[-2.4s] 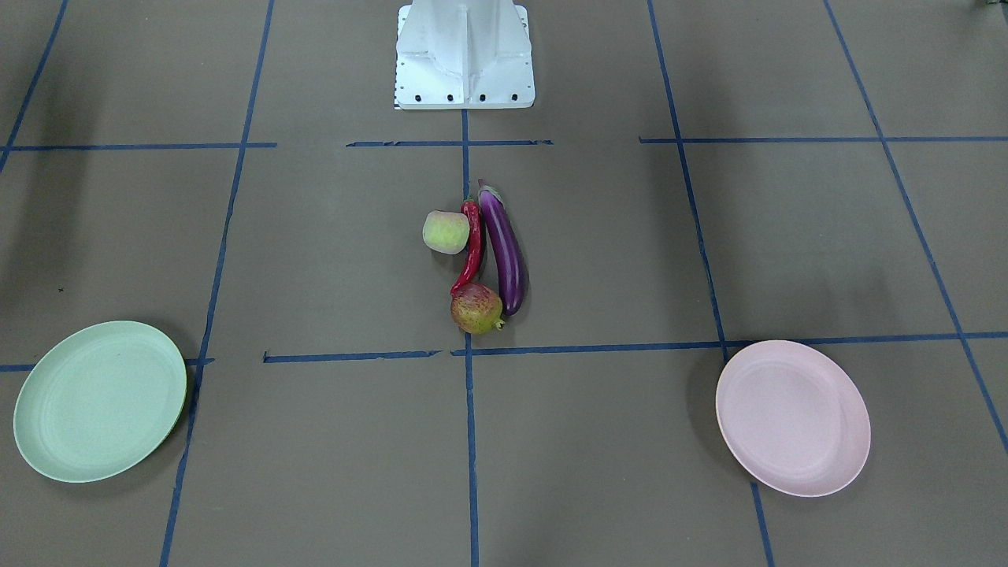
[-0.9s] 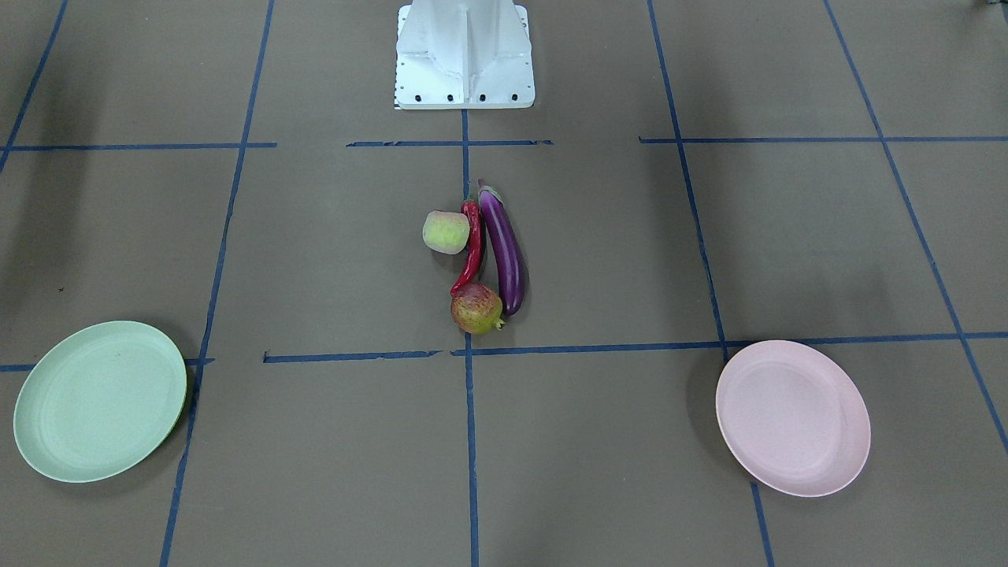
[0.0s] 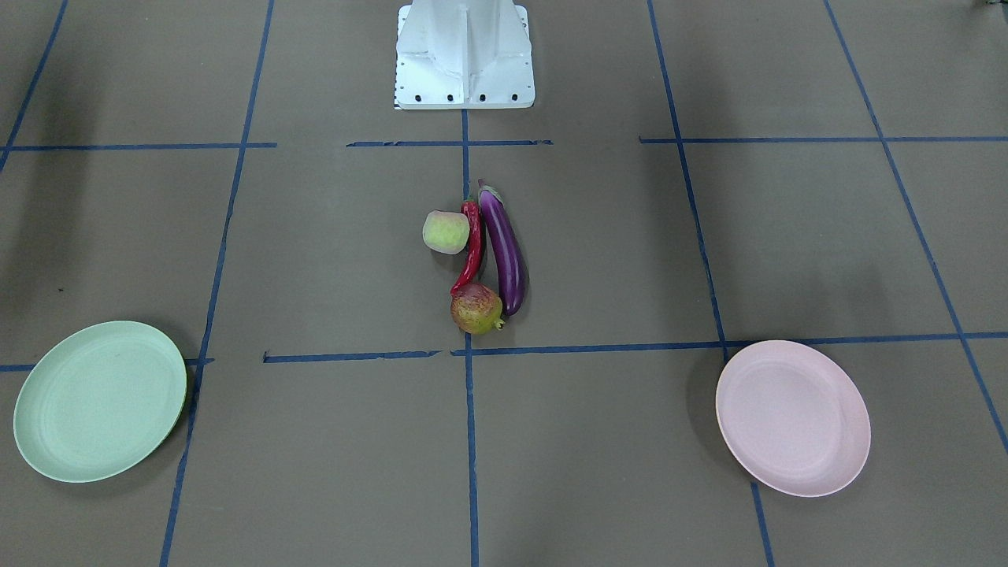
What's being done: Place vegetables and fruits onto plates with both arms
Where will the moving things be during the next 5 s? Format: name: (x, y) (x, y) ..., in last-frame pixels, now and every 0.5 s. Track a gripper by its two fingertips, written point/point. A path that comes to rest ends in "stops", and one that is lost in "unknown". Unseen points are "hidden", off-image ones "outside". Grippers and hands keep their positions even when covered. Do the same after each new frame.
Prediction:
pale green peach: (446, 232) (446, 232) (446, 232) (446, 232) (446, 232) (442, 230) (419, 223) (396, 215) (285, 259) (174, 312) (102, 384)
robot's left gripper: outside outside outside outside outside outside outside outside outside/(953, 141) (853, 195)/(800, 168) (623, 201)/(570, 185)
robot's right gripper: outside outside (204, 198)/(149, 213) (406, 190)/(351, 195) (465, 221)/(410, 215) (474, 234)/(421, 226) (470, 236)/(421, 228) (430, 223)/(387, 216) (299, 249)/(248, 247) (137, 356)/(75, 355) (66, 418)/(3, 419)

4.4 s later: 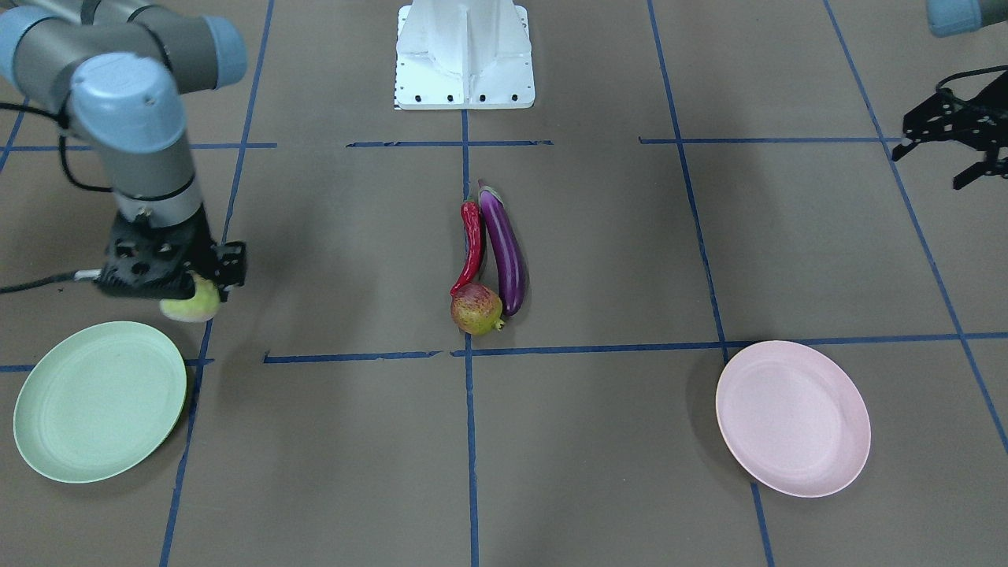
pale green peach: (189, 298) (117, 370) (46, 441) (51, 441) stops
purple eggplant: (504, 249) (504, 249) (504, 249) (504, 249) (504, 249) (526, 267) (611, 320) (772, 402) (833, 435) stops
robot's left gripper: (891, 193)/(837, 165) (660, 199)/(607, 180) (560, 221)/(508, 218) (538, 244)/(490, 245) (526, 247)/(488, 248) (517, 255)/(497, 256) (617, 320)/(597, 325) (795, 405)/(775, 413) (854, 428)/(833, 436) (873, 423)/(819, 439) (846, 407)/(787, 424)
robot's right gripper: (167, 335)/(107, 333) (70, 412)/(7, 414) (76, 423)/outside (90, 414)/(11, 420) (93, 411)/(14, 417) (142, 386)/(71, 389) (294, 312)/(238, 307) (408, 280)/(362, 261) (453, 280)/(410, 249) (482, 303)/(443, 266) (496, 322)/(457, 286)

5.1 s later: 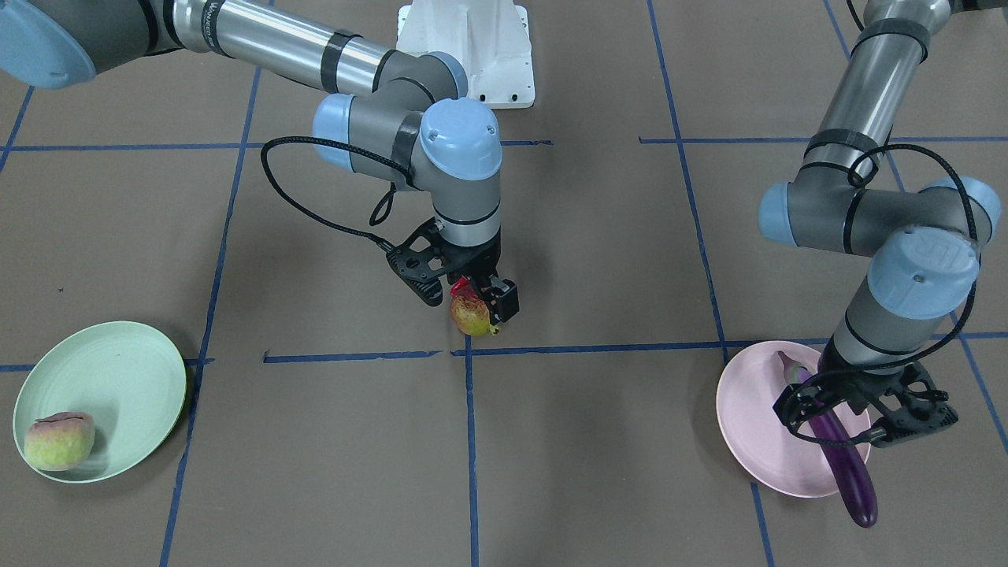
red-green pomegranate: (476, 309) (470, 314) (426, 333) (289, 381) (179, 410) (127, 398) (90, 385) (85, 373) (80, 362) stops
red chili pepper: (471, 247) (471, 247) (471, 247) (471, 247) (471, 247) (471, 247) (495, 259) (569, 294) (643, 329) (706, 373) (761, 416)
robot's left gripper: (837, 403)/(779, 420) (764, 368)/(711, 385) (670, 301)/(617, 308) (574, 250)/(520, 245) (512, 247)/(457, 239) (498, 257)/(448, 251) (493, 257)/(458, 253) (484, 257)/(474, 256) (617, 322)/(606, 323) (793, 388)/(781, 393) (817, 406)/(779, 418)
robot's right gripper: (497, 323)/(458, 287) (493, 323)/(456, 289) (467, 341)/(433, 311) (336, 396)/(297, 366) (183, 424)/(135, 399) (127, 411)/(75, 389) (123, 391)/(68, 369) (136, 379)/(75, 357) (137, 325)/(76, 308) (136, 305)/(75, 289) (135, 295)/(74, 280)

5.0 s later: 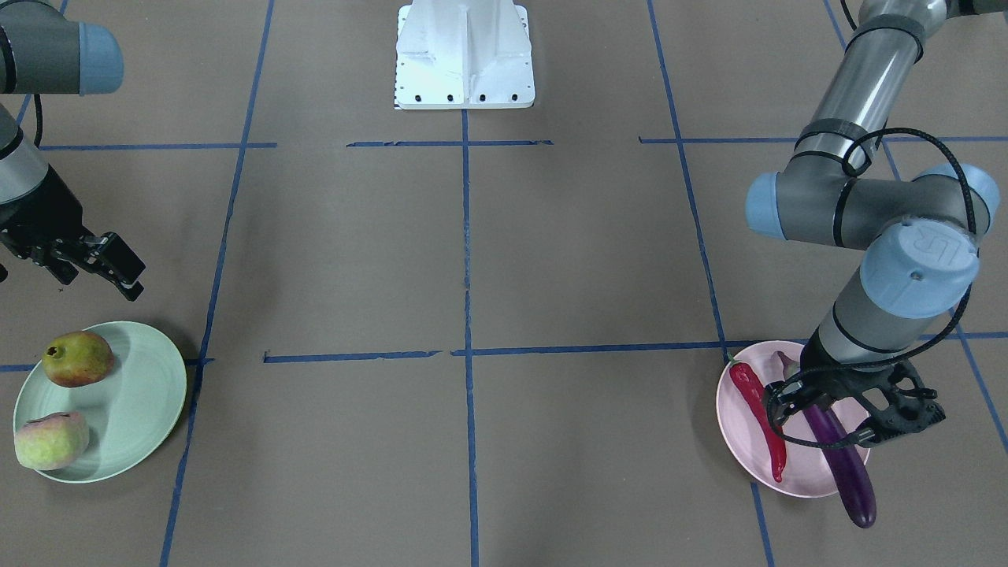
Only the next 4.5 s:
robot's left gripper: (815, 407)/(782, 418) (865, 363)/(803, 370) (1004, 288)/(932, 276) outside outside outside outside outside outside outside
robot's right gripper: (135, 296)/(74, 281) (62, 277)/outside outside outside outside outside outside outside outside outside

